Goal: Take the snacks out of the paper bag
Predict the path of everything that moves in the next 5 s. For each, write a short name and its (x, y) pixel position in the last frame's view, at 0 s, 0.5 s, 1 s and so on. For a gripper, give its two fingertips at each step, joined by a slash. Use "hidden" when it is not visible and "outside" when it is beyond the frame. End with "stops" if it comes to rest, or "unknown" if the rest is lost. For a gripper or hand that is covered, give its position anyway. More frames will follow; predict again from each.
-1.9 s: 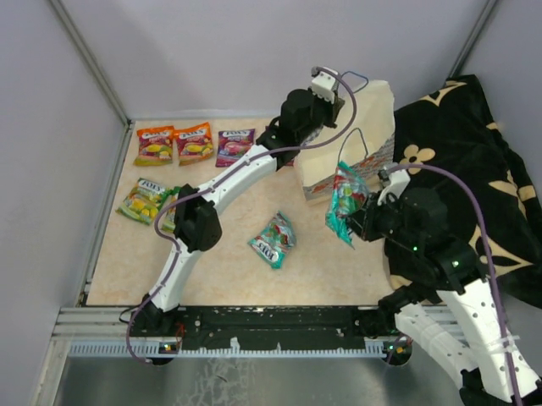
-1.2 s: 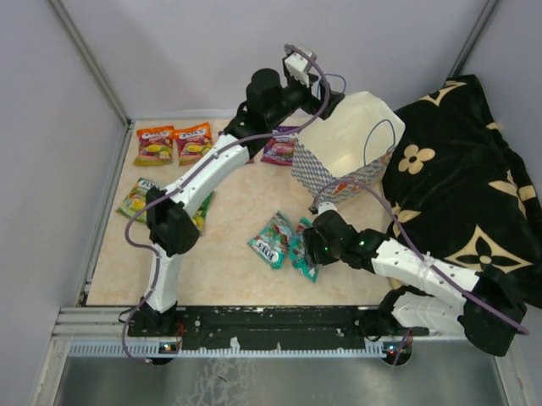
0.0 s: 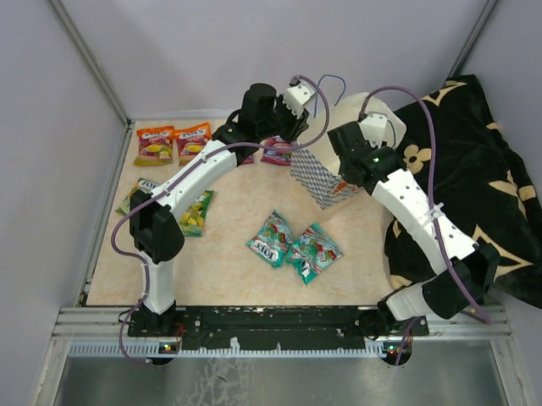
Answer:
checkered paper bag: (344, 154) (340, 152) (344, 142) (356, 138) (359, 133) stops
robot's left gripper: (301, 119)/(307, 126) (316, 127)/(319, 129) (333, 127)/(334, 128) (346, 113)/(350, 115) (306, 89)/(332, 105) (250, 213)/(273, 223) (233, 254)/(253, 256) (242, 248)/(259, 248) (252, 249)/(257, 249) (250, 223)/(250, 223) (255, 164)/(257, 164)
robot's right gripper: (355, 166)/(370, 170) (370, 150)/(373, 150) (365, 133)/(367, 132) (377, 114)/(380, 114) (390, 115)/(402, 114) (398, 96)/(435, 104) (283, 198)/(303, 190) (268, 218)/(279, 213) (276, 215)/(288, 213) (281, 219)/(281, 219) (286, 219)/(286, 220)

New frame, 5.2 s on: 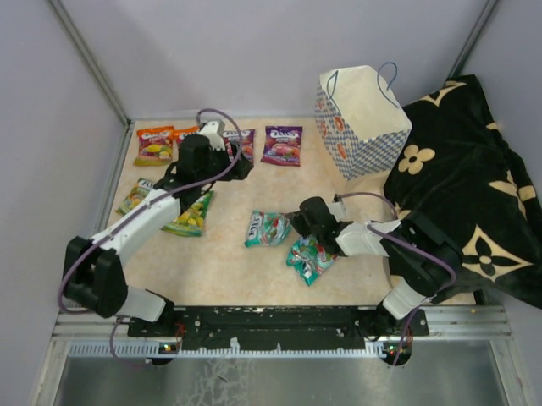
teal candy packet: (268, 229) (271, 225) (274, 226) (273, 224) (265, 214) (265, 216) (265, 218) (265, 217) (255, 216) (242, 212) (242, 212)
robot's left gripper: (233, 165)/(252, 165) (265, 217)/(266, 217) (273, 222)/(273, 222) (271, 209)/(271, 209) (258, 177)/(263, 177) (209, 157)/(221, 156) (217, 179)/(228, 178) (209, 181)/(223, 182) (204, 191)/(218, 192) (209, 196)/(226, 199) (277, 255)/(290, 261)
robot's right gripper: (289, 214)/(289, 215) (292, 213)/(293, 213) (302, 223)/(303, 224) (295, 223)/(298, 224) (285, 211)/(294, 209) (252, 209)/(252, 209) (250, 210)/(251, 209) (262, 215)/(283, 203) (244, 222)/(266, 212) (248, 210)/(275, 199) (320, 229)/(342, 229)

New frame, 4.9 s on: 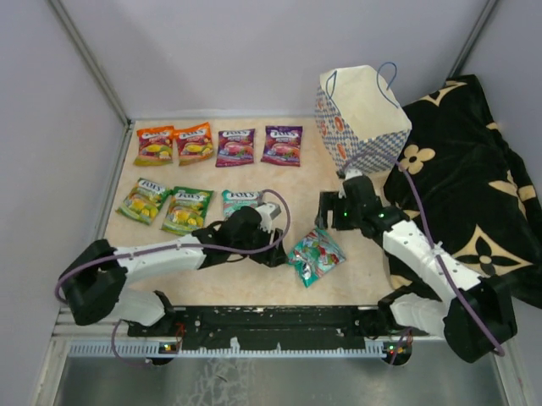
teal candy packet: (316, 255) (311, 248) (308, 229) (320, 182) (305, 200) (299, 200) (298, 201) (296, 200) (294, 196) (290, 197) (287, 200)
robot's left gripper: (274, 253)/(287, 259) (294, 257)/(299, 259) (288, 211)/(288, 211) (304, 181)/(304, 181) (287, 183)/(288, 186) (278, 162)/(286, 170) (298, 184)/(298, 184) (297, 180)/(297, 180) (295, 175)/(297, 176) (283, 180)/(283, 180) (281, 183)/(281, 183)
robot's right gripper: (317, 220)/(341, 220) (324, 236)/(334, 238) (326, 237)/(326, 237) (317, 250)/(317, 250) (309, 197)/(333, 199) (318, 193)/(324, 194) (310, 190)/(310, 190) (305, 220)/(305, 220) (292, 200)/(293, 200) (300, 197)/(302, 197) (291, 205)/(294, 205)

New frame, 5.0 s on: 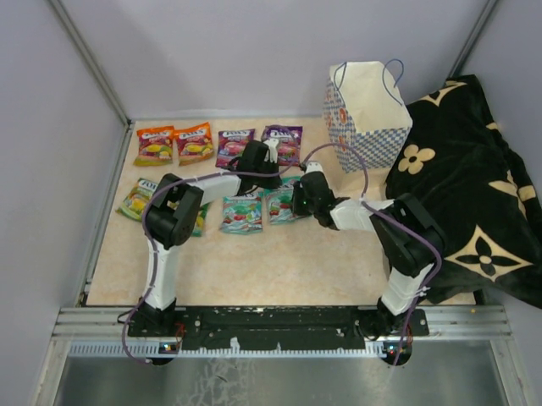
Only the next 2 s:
robot's left gripper: (281, 184)/(281, 184) (284, 191)/(285, 192) (259, 173)/(280, 179) (204, 181)/(229, 180) (201, 187)/(225, 187)
robot's right gripper: (290, 206)/(293, 206) (298, 215)/(302, 215) (289, 204)/(316, 201) (301, 202)/(329, 197) (319, 206)/(349, 204)

